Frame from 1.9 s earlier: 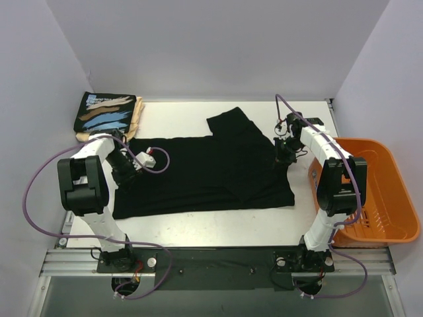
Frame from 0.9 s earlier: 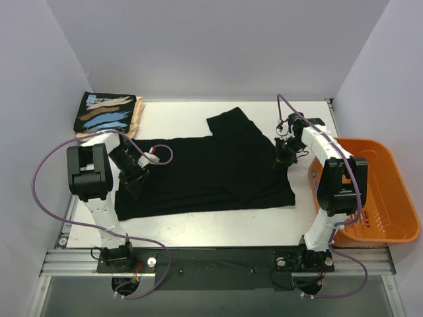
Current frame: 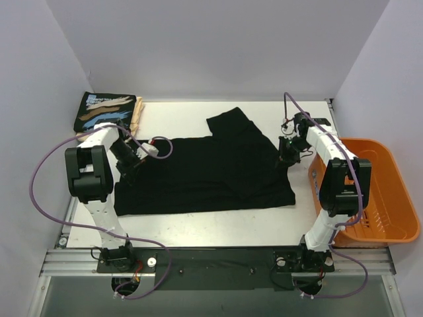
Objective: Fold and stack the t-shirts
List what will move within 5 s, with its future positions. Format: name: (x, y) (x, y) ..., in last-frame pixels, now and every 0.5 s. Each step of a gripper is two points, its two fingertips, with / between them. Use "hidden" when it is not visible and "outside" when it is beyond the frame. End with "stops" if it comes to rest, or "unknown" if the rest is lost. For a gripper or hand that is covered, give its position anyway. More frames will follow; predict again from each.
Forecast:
robot's left gripper: (133, 185)/(133, 185) (133, 180)/(133, 180) (147, 167)/(152, 173) (236, 182)/(233, 190) (244, 192)/(240, 198) (242, 194)/(238, 200) (240, 195)/(240, 195) (240, 194)/(240, 195) (244, 193)/(241, 198) (242, 197)/(242, 197) (234, 189)/(234, 189)

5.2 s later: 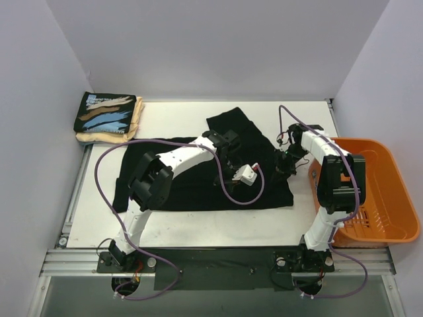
black t-shirt: (209, 170) (209, 170) (209, 170) (209, 170) (209, 170) (204, 182) (202, 186) stops
robot's left gripper: (231, 194)/(231, 194) (229, 197)/(228, 200) (201, 191)/(199, 198) (136, 204)/(138, 214) (135, 202)/(135, 202) (131, 219)/(131, 219) (127, 218)/(124, 232) (118, 157)/(128, 166) (113, 151)/(128, 151) (112, 156)/(125, 156) (117, 155)/(120, 155)
robot's right gripper: (271, 183)/(272, 183) (268, 190)/(272, 192) (276, 191)/(279, 191) (279, 202)/(281, 202) (280, 202)/(282, 203) (284, 219)/(286, 220) (285, 229)/(287, 230) (247, 117)/(262, 119) (240, 119)/(251, 125) (230, 122)/(238, 128) (228, 127)/(229, 128)

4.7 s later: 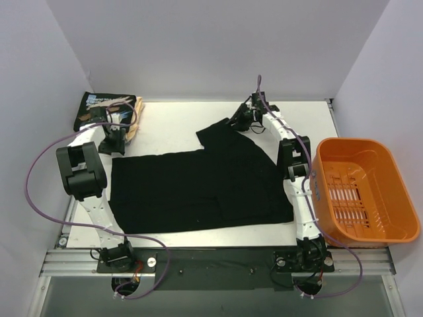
black t-shirt: (202, 186) (202, 186) (202, 186) (202, 186) (202, 186) (202, 192) (202, 199) stops
robot's left gripper: (111, 154)/(124, 154) (117, 155)/(117, 155) (116, 154)/(123, 157) (114, 153)/(119, 158) (117, 162)/(117, 162) (116, 169)/(116, 169) (114, 189)/(114, 189) (112, 184)/(112, 184) (112, 183)/(112, 183) (114, 161)/(114, 161) (117, 188)/(117, 188)
robot's right gripper: (227, 125)/(230, 128) (229, 128)/(230, 129) (230, 120)/(231, 121) (230, 127)/(231, 127) (230, 125)/(232, 126) (243, 144)/(245, 144) (258, 183)/(260, 184) (258, 188)/(260, 188) (260, 197)/(262, 198) (259, 158)/(260, 159) (262, 191)/(264, 192)

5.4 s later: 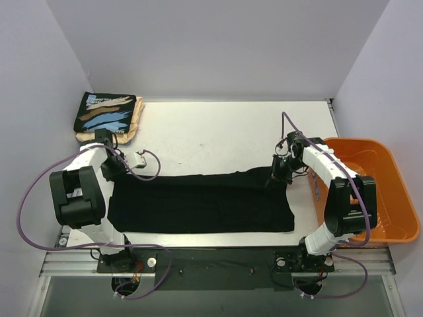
robot's left gripper: (114, 179)/(114, 179) (109, 178)/(112, 193) (178, 183)/(178, 183) (186, 188)/(186, 188) (171, 206)/(171, 206) (203, 182)/(204, 183) (232, 187)/(236, 191) (235, 185)/(239, 188) (237, 190)/(237, 190) (237, 178)/(241, 182) (234, 174)/(240, 179)
robot's right gripper: (265, 188)/(266, 189) (262, 200)/(264, 201) (262, 199)/(264, 200) (262, 200)/(264, 201) (262, 202)/(264, 202) (259, 201)/(261, 202) (262, 198)/(271, 202) (264, 193)/(273, 198) (267, 199)/(269, 200) (268, 194)/(270, 195) (269, 195)/(271, 196)

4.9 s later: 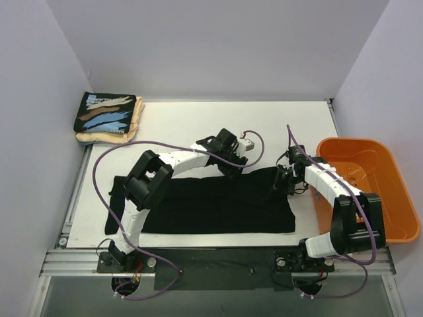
robot's left gripper: (234, 174)/(240, 180) (240, 179)/(240, 179) (233, 181)/(233, 181) (225, 179)/(225, 179) (223, 176)/(227, 179) (230, 179)/(233, 187) (236, 191)/(238, 200) (237, 196)/(237, 196) (236, 198)/(236, 202) (234, 199)/(233, 209) (210, 176)/(211, 178)
robot's right gripper: (269, 195)/(271, 196) (269, 195)/(271, 196) (269, 190)/(271, 190) (264, 179)/(266, 180) (261, 176)/(271, 178) (266, 189)/(278, 194) (265, 199)/(267, 200) (268, 198)/(270, 199) (269, 208)/(271, 209) (266, 210)/(274, 213) (276, 173)/(278, 174)

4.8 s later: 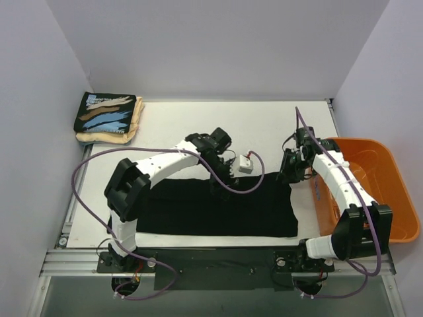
black t-shirt: (204, 205) (204, 206) (202, 198) (202, 198) (202, 198) (196, 187) (203, 173) (208, 167) (211, 166) (220, 170) (222, 172)
robot's left gripper: (228, 187)/(228, 199) (163, 182)/(163, 182) (147, 189)/(147, 189) (131, 176)/(133, 177) (127, 179)/(127, 179) (132, 184)/(132, 184) (153, 189)/(155, 190) (153, 189)/(155, 190) (157, 204)/(159, 206) (181, 216)/(182, 219) (174, 203)/(175, 207)
robot's right gripper: (277, 181)/(282, 183) (272, 181)/(274, 181) (266, 149)/(268, 150) (271, 146)/(273, 147) (275, 213)/(277, 214) (270, 176)/(271, 177) (260, 128)/(261, 129) (261, 112)/(262, 114) (269, 100)/(275, 109) (265, 115)/(269, 123) (269, 128)/(278, 137)

